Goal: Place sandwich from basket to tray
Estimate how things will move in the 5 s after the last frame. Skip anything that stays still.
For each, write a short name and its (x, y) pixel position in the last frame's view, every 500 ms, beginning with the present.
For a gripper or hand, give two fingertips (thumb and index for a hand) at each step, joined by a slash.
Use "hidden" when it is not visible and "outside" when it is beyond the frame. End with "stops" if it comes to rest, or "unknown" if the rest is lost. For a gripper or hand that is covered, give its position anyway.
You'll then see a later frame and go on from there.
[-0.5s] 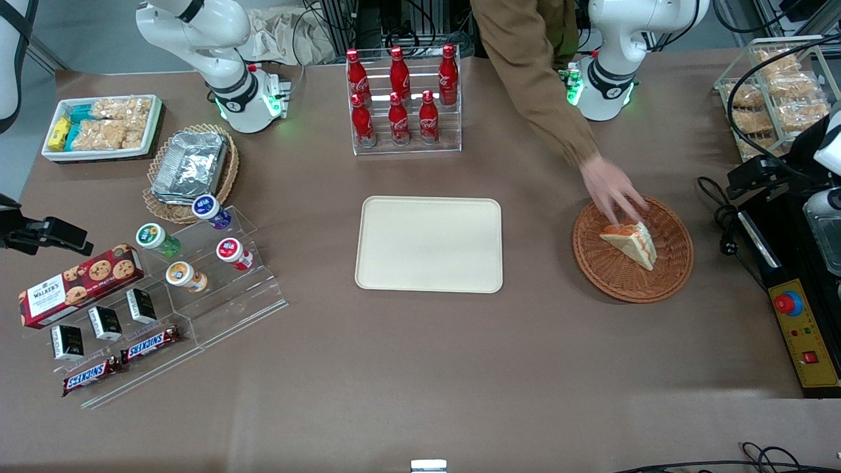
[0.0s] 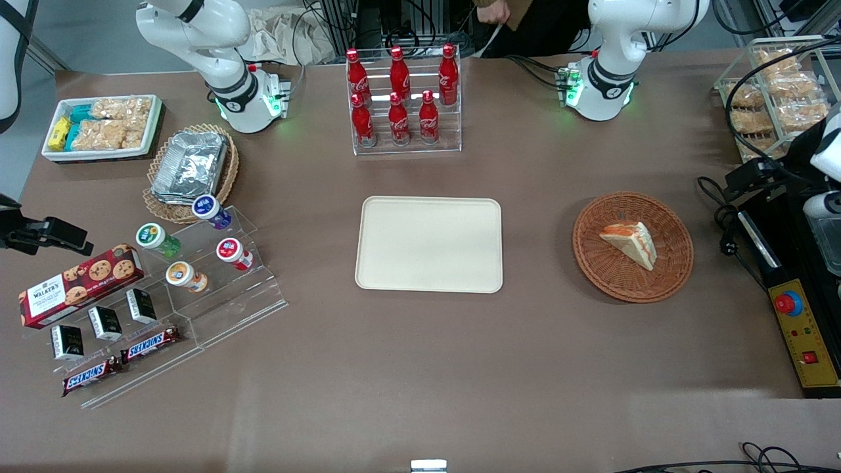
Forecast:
wrapped triangular sandwich: (632, 243) (632, 243) (632, 243) (632, 243) (632, 243) (632, 246) (641, 237) (644, 221) (582, 215) (516, 240) (488, 253)
human hand: (507, 14)/(502, 21) outside outside outside (451, 26)/(444, 35) outside outside (442, 10)/(437, 19) (474, 6)/(469, 12) (480, 18)/(474, 27) (485, 25)/(478, 35)
gripper: (726, 197)/(781, 193) (706, 217)/(751, 201) (667, 226)/(695, 201) (644, 242)/(663, 213) (627, 252)/(643, 225) (627, 249)/(635, 233) (632, 244)/(636, 237) (647, 215)/(654, 208) (576, 191)/(586, 187) (508, 223)/(517, 222) (482, 234)/(490, 235)

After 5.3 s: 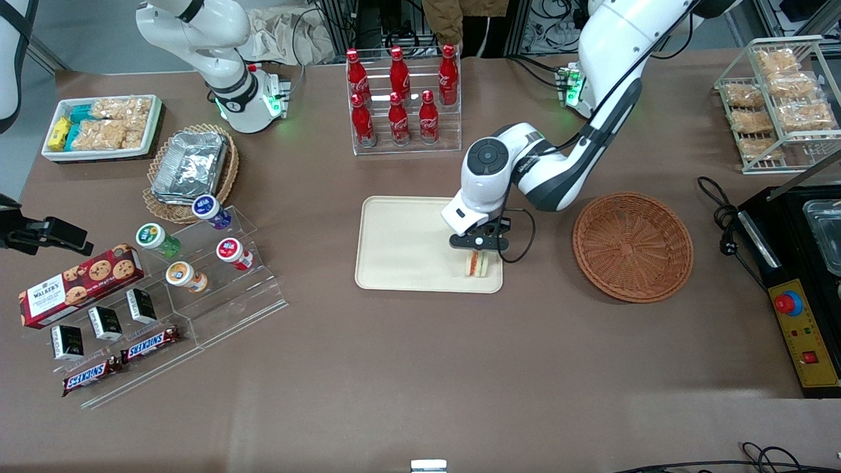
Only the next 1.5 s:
human hand: outside outside (497, 36)/(491, 44) (525, 10)/(519, 16)
gripper: (476, 236)/(483, 237) (471, 239)/(492, 241) (466, 248)/(502, 249) (508, 246)/(553, 236)

